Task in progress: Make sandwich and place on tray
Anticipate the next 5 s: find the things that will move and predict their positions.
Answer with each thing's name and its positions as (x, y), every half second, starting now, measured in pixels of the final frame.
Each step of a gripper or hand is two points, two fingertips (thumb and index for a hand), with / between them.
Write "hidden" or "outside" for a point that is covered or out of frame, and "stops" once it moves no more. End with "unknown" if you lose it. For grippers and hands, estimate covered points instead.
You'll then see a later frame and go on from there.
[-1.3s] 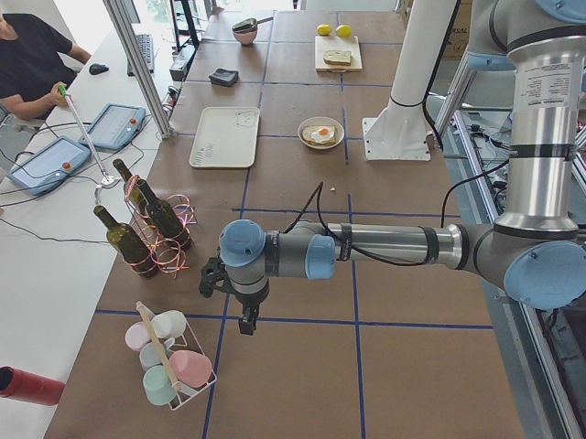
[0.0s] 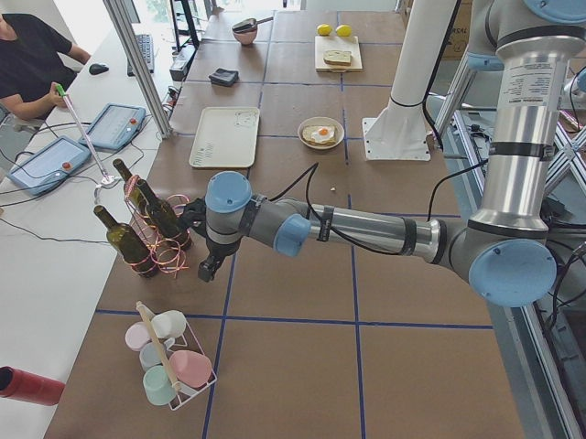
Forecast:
person's hand: (56, 84)/(66, 97) (56, 84)/(66, 97) (56, 84)/(67, 97) (56, 84)/(67, 97) (54, 85)/(66, 97) (54, 87)/(65, 98) (55, 88)/(66, 99) (57, 89)/(67, 100) (60, 90)/(70, 98) (65, 90)/(73, 96) (63, 86)/(77, 93)
robot's left gripper: (211, 277)/(231, 252) (210, 255)/(230, 232) (226, 227)/(240, 203) (242, 202)/(251, 179) (250, 193)/(259, 170) stops
robot's right gripper: (287, 10)/(287, 5) (289, 19)/(288, 16) (298, 31)/(299, 26) (317, 41)/(318, 36) (333, 46)/(334, 40) (336, 51)/(336, 45) (337, 54)/(337, 49) (338, 55)/(338, 50) (339, 57)/(339, 52) stops

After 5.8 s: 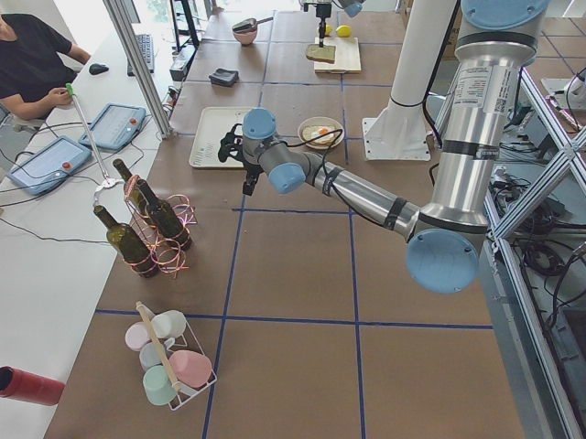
top bread slice: (320, 53) (314, 77) (307, 100) (312, 111) (317, 122) (320, 129) stops
robot's left gripper: (250, 192)/(259, 169) (250, 194)/(259, 171) (251, 194)/(259, 171) (251, 195)/(259, 172) (251, 195)/(259, 172) (251, 194)/(259, 171) (254, 180)/(261, 157) (278, 162)/(280, 141) (301, 153)/(301, 136) (315, 152)/(315, 140) (321, 153)/(321, 144)
robot's right gripper: (322, 49)/(322, 49) (302, 59)/(302, 59) (308, 95)/(308, 94) (319, 116)/(319, 116) (322, 121)/(322, 121) (319, 121)/(319, 119) (301, 105)/(304, 101) (286, 85)/(290, 79) (287, 66)/(288, 57) (287, 53)/(286, 44) (288, 49)/(286, 40)

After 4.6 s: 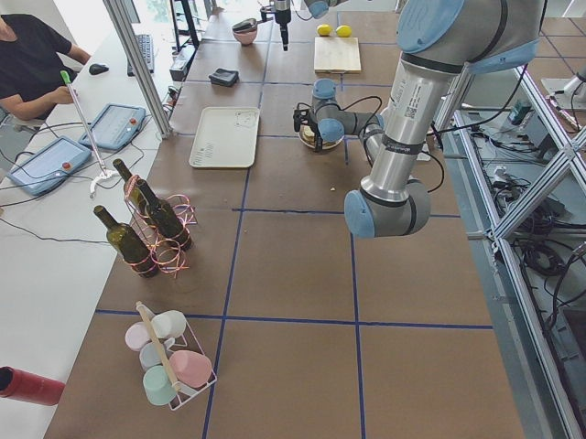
top bread slice: (320, 129) (320, 129) (320, 129) (320, 127) (305, 123) (286, 118) (268, 113) (251, 117) (234, 122) (218, 126) (221, 128)
round plate with bread and fried egg: (320, 133) (320, 133) (320, 133) (321, 131) (306, 126) (288, 121) (270, 115) (253, 120) (236, 125) (221, 129) (224, 132)
robot's left gripper: (317, 152)/(317, 141) (322, 154)/(322, 145) (325, 154)/(325, 146) (325, 150)/(325, 149) (323, 141)/(323, 140) (306, 132)/(306, 131) (282, 131)/(282, 130) (259, 132)/(259, 131) (241, 135)/(240, 134) (240, 139)/(239, 139) (245, 144)/(238, 137)
robot's right gripper: (287, 52)/(286, 43) (287, 49)/(286, 40) (287, 47)/(286, 39) (287, 46)/(286, 38) (286, 43)/(285, 35) (287, 34)/(285, 26) (289, 24)/(286, 16) (288, 19)/(286, 12) stops

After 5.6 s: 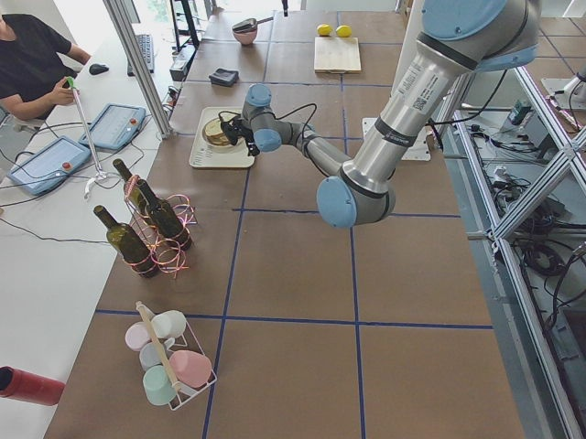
reacher stick with green handle: (88, 134) (88, 136) (95, 131) (104, 125) stops
robot's left gripper: (249, 156)/(238, 138) (249, 167)/(244, 147) (238, 204)/(242, 183) (235, 251)/(249, 229) (232, 289)/(251, 264) (245, 309)/(260, 280) (255, 306)/(267, 275) (253, 316)/(263, 284) stops
robot's right gripper: (288, 18)/(286, 11) (288, 17)/(287, 10) (287, 11)/(287, 4) (286, 8)/(286, 1) (286, 7)/(287, 1) (287, 7)/(288, 1) (288, 6)/(289, 0) stops

